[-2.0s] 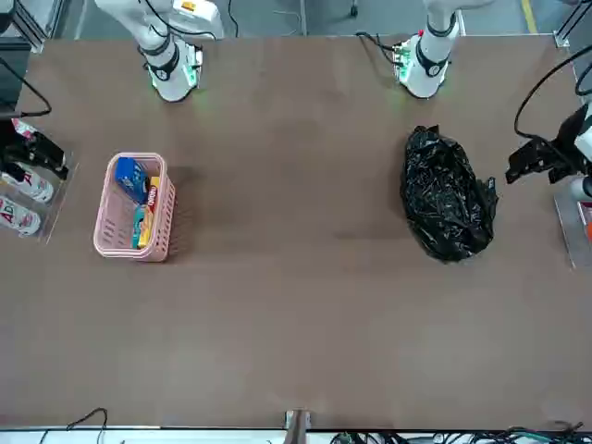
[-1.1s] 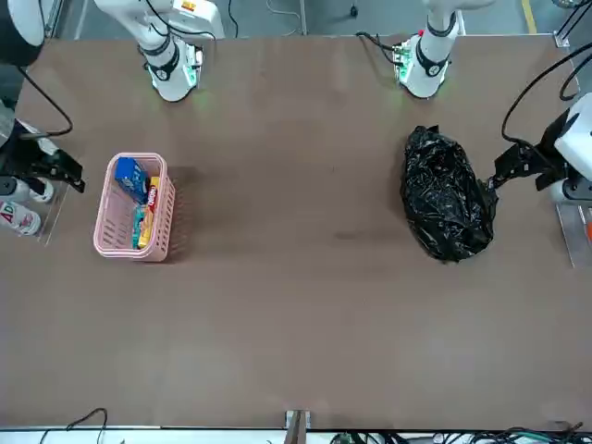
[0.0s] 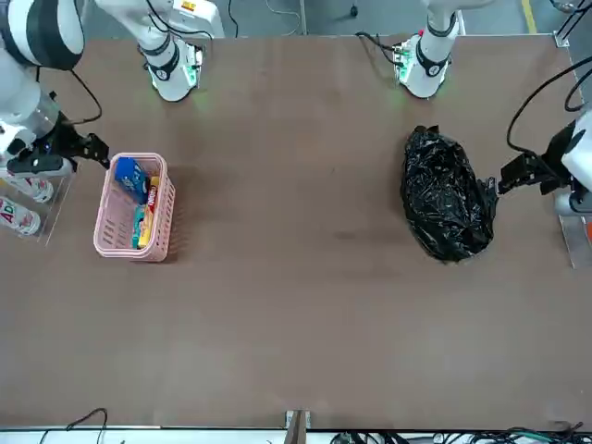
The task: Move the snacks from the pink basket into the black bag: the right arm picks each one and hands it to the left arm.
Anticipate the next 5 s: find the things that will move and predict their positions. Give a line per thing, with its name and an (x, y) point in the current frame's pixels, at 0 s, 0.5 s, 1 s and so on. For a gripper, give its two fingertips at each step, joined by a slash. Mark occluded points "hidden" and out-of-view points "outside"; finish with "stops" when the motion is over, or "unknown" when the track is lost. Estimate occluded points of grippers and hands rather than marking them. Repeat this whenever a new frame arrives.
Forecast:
left gripper: (107, 169)/(109, 161) (114, 164)/(118, 157) (117, 163)/(123, 156) (121, 165)/(128, 158) (124, 167)/(134, 161) (126, 170)/(138, 163) (126, 174)/(140, 165) (127, 178)/(142, 169) (127, 181)/(144, 174) (129, 185)/(147, 179) (131, 186)/(147, 180)
right gripper: (500, 194)/(499, 185) (500, 194)/(498, 185) (500, 193)/(499, 184) (507, 199)/(504, 190) (513, 205)/(510, 196) (511, 213)/(508, 204) (515, 216)/(513, 207) stops

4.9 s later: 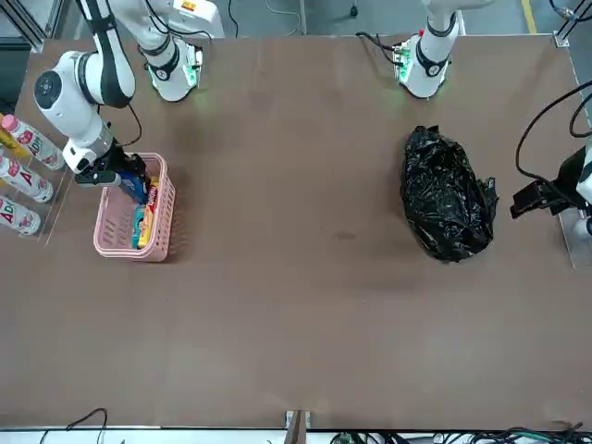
blue cookie box: (132, 180) (135, 183) (135, 183) (134, 182) (126, 177) (112, 171) (99, 165) (123, 167) (162, 173) (217, 185) (276, 179)
left gripper: (130, 187)/(148, 180) (133, 184)/(143, 178) (133, 183)/(142, 178) (131, 182)/(140, 176) (121, 177)/(130, 170) (107, 169)/(116, 162) (93, 162)/(101, 154) (117, 165)/(123, 156) (154, 172)/(160, 162) (208, 184)/(212, 173) (265, 177)/(269, 168)
right gripper: (512, 219)/(511, 209) (515, 219)/(513, 209) (515, 219)/(513, 209) (516, 219)/(514, 209) (517, 219)/(515, 209) (516, 219)/(514, 210) (515, 220)/(513, 211) (500, 222)/(497, 212) (479, 221)/(477, 212) (453, 213)/(451, 201) (422, 210)/(422, 190)

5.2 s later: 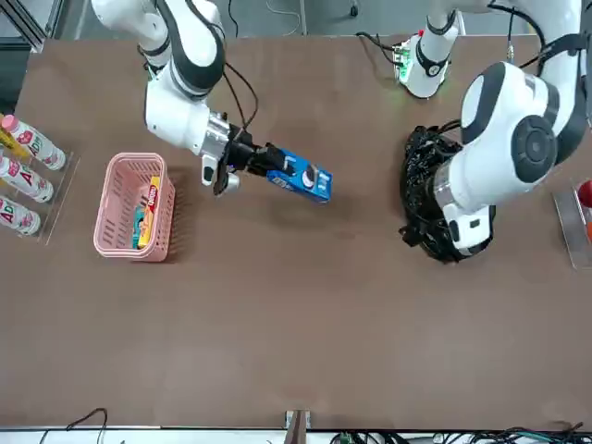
blue cookie box: (300, 175) (330, 178) (346, 178) (352, 176) (356, 174) (358, 173) (360, 171) (362, 170) (372, 177) (388, 187) (416, 185)
left gripper: (289, 172)/(292, 164) (318, 175)/(322, 167) (334, 175)/(338, 167) (340, 174)/(344, 165) (344, 170)/(348, 162) (347, 169)/(351, 160) (349, 168)/(353, 159) (350, 168)/(354, 157) (350, 171)/(357, 159) (347, 181)/(353, 172) (298, 216)/(302, 207)
right gripper: (409, 209)/(410, 186) (380, 203)/(384, 181) (364, 197)/(370, 176) (360, 193)/(367, 172) (358, 188)/(366, 167) (356, 184)/(365, 165) (357, 181)/(365, 165) (359, 179)/(366, 165) (369, 186)/(376, 171) (385, 195)/(392, 181) (413, 192)/(420, 177)

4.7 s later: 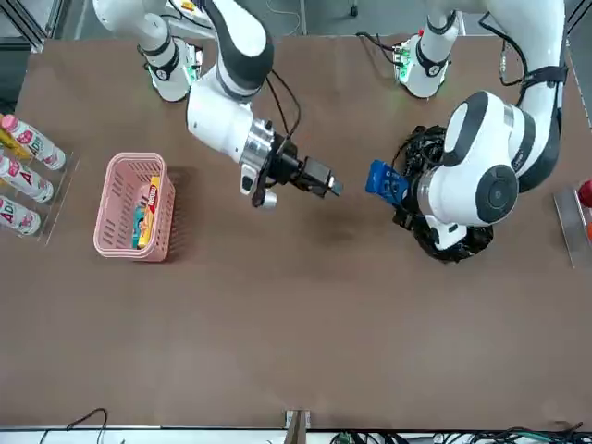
blue cookie box: (396, 189) (429, 182) (445, 176) (442, 179) (439, 181) (441, 188) stops
left gripper: (337, 195)/(342, 187) (272, 230)/(275, 221) (219, 218)/(221, 208) (173, 216)/(175, 207) (128, 215)/(130, 205) (123, 200)/(126, 192) (133, 197)/(137, 188) (143, 195)/(148, 187) (149, 198)/(154, 190) (150, 203)/(156, 195) (149, 209)/(157, 201)
right gripper: (393, 196)/(401, 181) (426, 190)/(433, 175) (440, 183)/(448, 168) (438, 186)/(446, 171) (436, 190)/(444, 174) (447, 195)/(454, 174) (478, 200)/(477, 185) (506, 190)/(502, 179) (514, 172)/(511, 162) (512, 164)/(509, 153) (507, 158)/(505, 147)

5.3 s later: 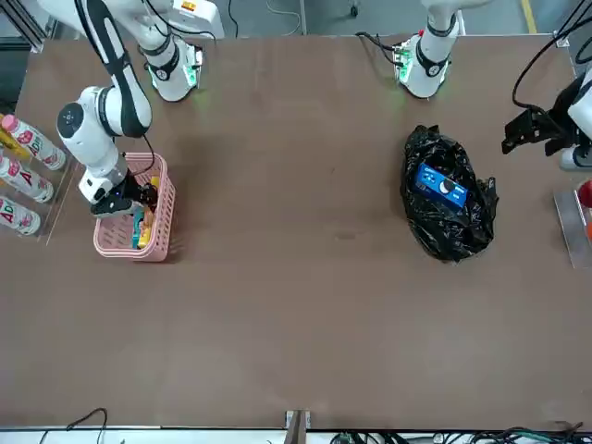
yellow wafer pack: (149, 212) (149, 212) (149, 212) (147, 212) (146, 212) (147, 212) (147, 210) (146, 209) (143, 202) (135, 196) (127, 191)
left gripper: (149, 212)/(157, 204) (147, 213)/(157, 206) (146, 214)/(156, 208) (145, 214)/(156, 209) (145, 215)/(155, 211) (146, 213)/(154, 210) (146, 212)/(154, 208) (146, 210)/(154, 207) (143, 204)/(150, 199) (135, 197)/(141, 192) (128, 193)/(133, 188)
right gripper: (504, 154)/(502, 143) (503, 158)/(501, 147) (502, 160)/(500, 150) (502, 160)/(500, 150) (500, 161)/(498, 150) (500, 161)/(498, 150) (500, 160)/(498, 150) (500, 160)/(499, 150) (500, 161)/(498, 150) (498, 161)/(496, 150) (495, 164)/(493, 153)

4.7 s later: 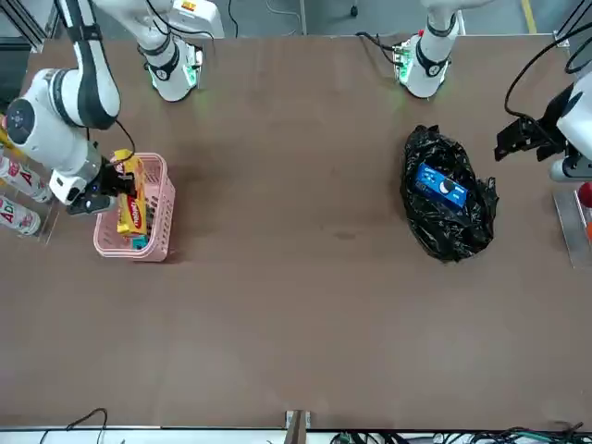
yellow wafer pack: (130, 193) (125, 189) (153, 186) (203, 184) (253, 183) (289, 183) (317, 183) (342, 185) (358, 185) (370, 176) (373, 174)
left gripper: (130, 195)/(136, 190) (126, 192)/(131, 186) (153, 189)/(159, 183) (201, 186)/(208, 180) (249, 183)/(257, 176) (284, 183)/(293, 175) (310, 185)/(320, 175) (334, 187)/(344, 175) (349, 187)/(359, 174) (361, 179)/(370, 165) (364, 179)/(374, 163)
right gripper: (497, 161)/(495, 151) (494, 166)/(492, 155) (483, 172)/(481, 161) (466, 180)/(464, 169) (449, 188)/(446, 176) (431, 192)/(430, 178) (413, 193)/(413, 175) (398, 196)/(401, 174) (397, 201)/(401, 178) (391, 196)/(397, 173) (382, 193)/(391, 171)

